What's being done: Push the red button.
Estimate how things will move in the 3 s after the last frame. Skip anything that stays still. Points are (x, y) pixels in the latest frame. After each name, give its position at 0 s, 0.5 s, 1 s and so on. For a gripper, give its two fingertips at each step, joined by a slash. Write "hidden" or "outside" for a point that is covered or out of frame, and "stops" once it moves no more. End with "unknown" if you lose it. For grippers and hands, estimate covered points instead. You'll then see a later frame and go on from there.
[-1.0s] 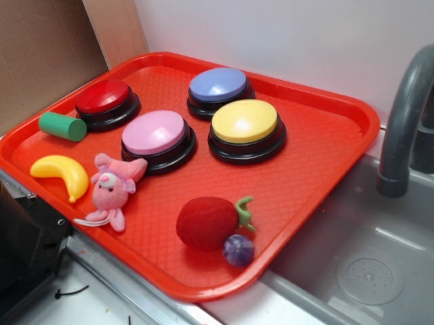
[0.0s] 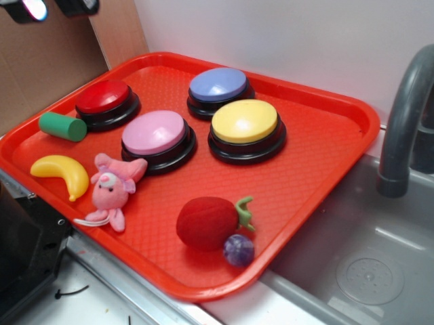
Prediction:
robot's right gripper: (52, 21)/(94, 16) (68, 73)/(114, 65) (87, 94)/(129, 87) (93, 96)/(135, 94) (74, 85)/(119, 82) (61, 63)/(107, 58) (50, 49)/(99, 45)

